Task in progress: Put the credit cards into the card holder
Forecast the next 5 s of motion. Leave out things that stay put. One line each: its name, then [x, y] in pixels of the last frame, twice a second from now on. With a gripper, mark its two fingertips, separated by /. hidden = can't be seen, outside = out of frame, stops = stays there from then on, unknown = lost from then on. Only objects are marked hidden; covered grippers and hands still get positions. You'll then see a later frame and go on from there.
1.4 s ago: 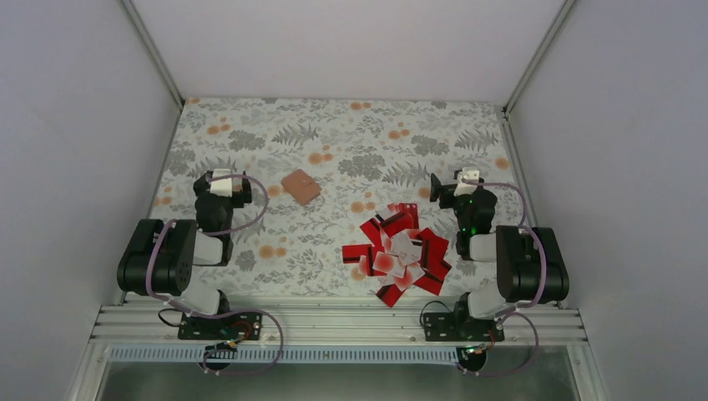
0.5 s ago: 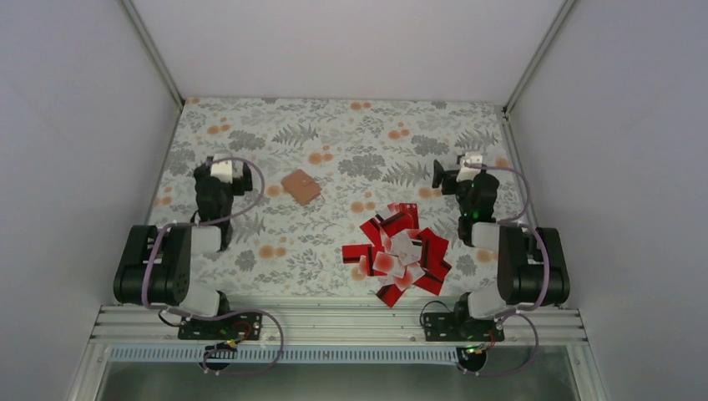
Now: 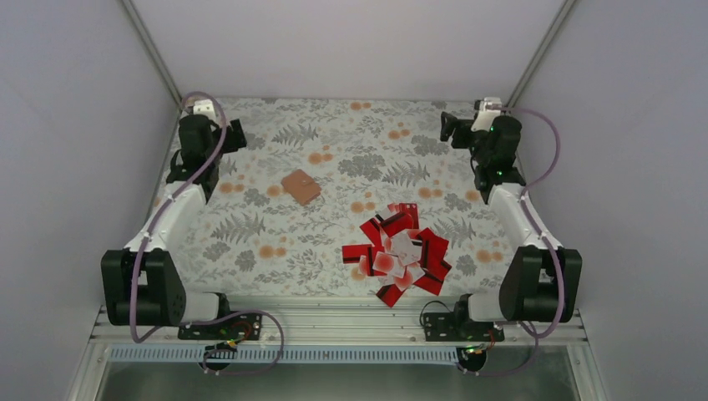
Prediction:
brown leather card holder: [301, 186] [301, 186] [301, 186] [303, 186] [306, 187] [308, 187] [311, 185] [312, 185] [315, 183] [319, 182] [322, 182]
robot's left gripper: [205, 127]/[239, 121] [241, 161]/[259, 154] [267, 192]/[278, 186] [282, 190]/[291, 184] [292, 183]/[301, 179] [295, 182]/[307, 176] [301, 183]/[309, 180] [308, 184]/[309, 184] [314, 179]/[315, 179] stops
robot's right gripper: [444, 113]/[477, 115] [389, 135]/[413, 137] [338, 168]/[354, 168] [319, 178]/[328, 179] [316, 189]/[324, 191] [315, 195]/[321, 195] [317, 195]/[322, 195] [318, 194]/[325, 195] [329, 178]/[346, 175] [325, 178]/[343, 177] [323, 184]/[341, 183]

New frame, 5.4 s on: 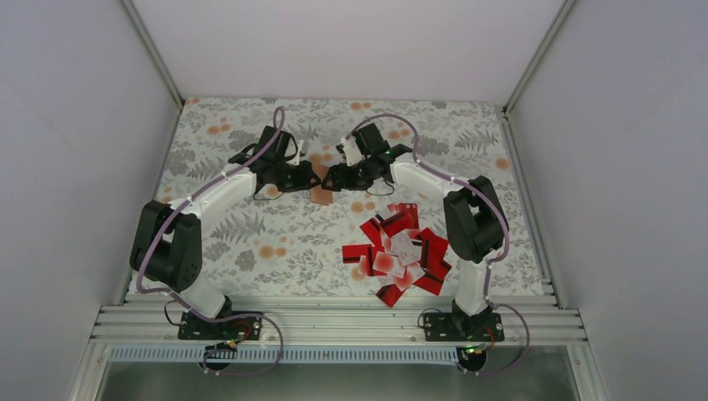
brown leather card holder: [321, 184] [320, 183] [330, 178] [335, 181] [328, 202] [321, 220] stops
robot's left gripper: [318, 182]/[320, 182] [319, 181]/[320, 181] [328, 174]/[330, 174] [330, 175]/[332, 175] [326, 206]/[328, 206] [314, 217]/[325, 213] [285, 211]/[307, 210] [291, 224]/[301, 223] [293, 225]/[302, 224] [291, 225]/[298, 225] [297, 223]/[303, 223]
robot's right gripper: [323, 186]/[341, 186] [322, 186]/[340, 185] [392, 185]/[410, 190] [391, 166]/[407, 169] [366, 191]/[377, 192] [340, 203]/[351, 204] [318, 206]/[328, 205] [304, 219]/[315, 218] [315, 216]/[327, 214] [319, 222]/[330, 222] [319, 218]/[330, 219]

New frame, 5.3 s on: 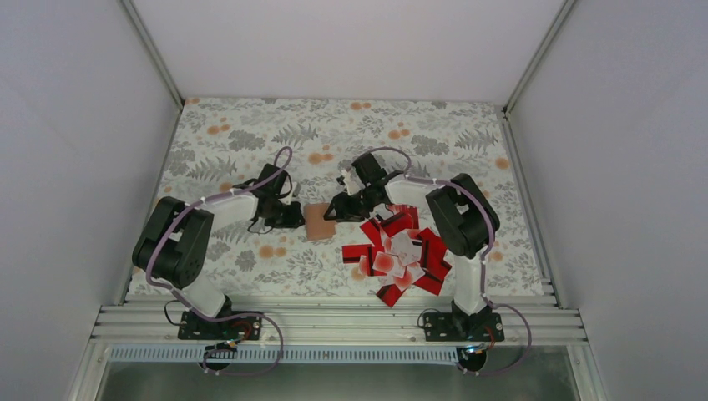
robot's left gripper: [298, 223]/[303, 222] [301, 221]/[307, 221] [306, 217]/[312, 217] [301, 213]/[308, 213] [283, 199]/[292, 199] [275, 207]/[284, 206] [283, 209]/[290, 207] [288, 222]/[294, 220] [285, 221]/[292, 219] [285, 221]/[291, 220] [284, 211]/[290, 210]
robot's right gripper: [325, 218]/[337, 219] [323, 219]/[334, 221] [326, 217]/[337, 218] [321, 209]/[331, 210] [303, 205]/[313, 205] [293, 210]/[304, 210] [292, 215]/[302, 216] [290, 207]/[301, 208] [312, 193]/[322, 194] [319, 207]/[323, 207] [305, 213]/[309, 213]

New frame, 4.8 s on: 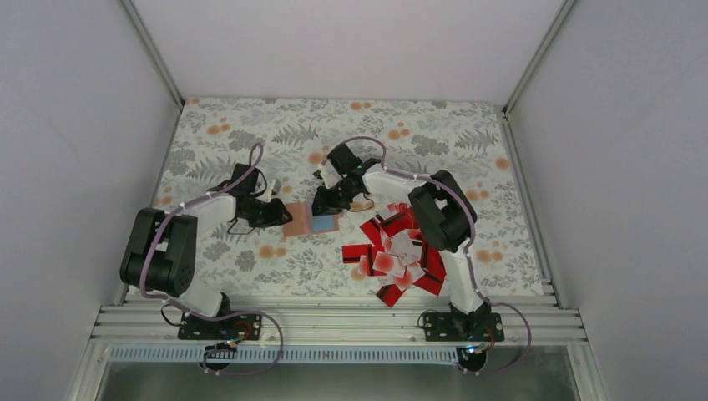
robot's left gripper: [284, 220]/[291, 218] [283, 199]/[290, 198] [294, 207]/[300, 206] [293, 220]/[298, 218] [291, 214]/[297, 213] [291, 215]/[297, 214] [291, 216]/[297, 215] [291, 217]/[297, 216] [290, 219]/[297, 218] [290, 220]/[296, 219] [293, 207]/[299, 206]
robot's right gripper: [310, 214]/[314, 214] [304, 218]/[309, 219] [301, 218]/[307, 218] [303, 211]/[312, 211] [352, 199]/[383, 199] [378, 195]/[405, 208] [383, 211]/[407, 229] [385, 215]/[406, 231] [389, 219]/[405, 232] stops

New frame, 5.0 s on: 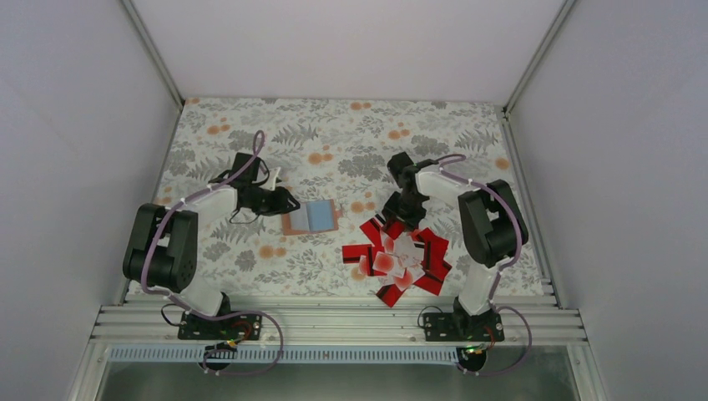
red card with black stripe: [397, 226] [385, 214] [358, 192] [329, 191] [319, 194] [313, 197] [311, 198] [308, 202] [302, 212] [301, 218] [302, 218]
robot's left gripper: [293, 207]/[299, 206] [296, 208]/[302, 206] [304, 204]/[309, 203] [307, 211]/[312, 209] [306, 210]/[311, 207] [307, 207]/[310, 205] [307, 204]/[308, 204] [304, 210]/[304, 210] [300, 223]/[300, 223] [299, 230]/[299, 230] [299, 230]/[299, 230]
robot's right gripper: [389, 220]/[405, 230] [378, 207]/[394, 216] [350, 187]/[366, 193] [321, 186]/[336, 189] [311, 191]/[326, 193] [302, 197]/[317, 197] [300, 195]/[316, 196] [296, 194]/[323, 197] [301, 200]/[326, 204] [304, 202]/[329, 206] [306, 205]/[330, 209]

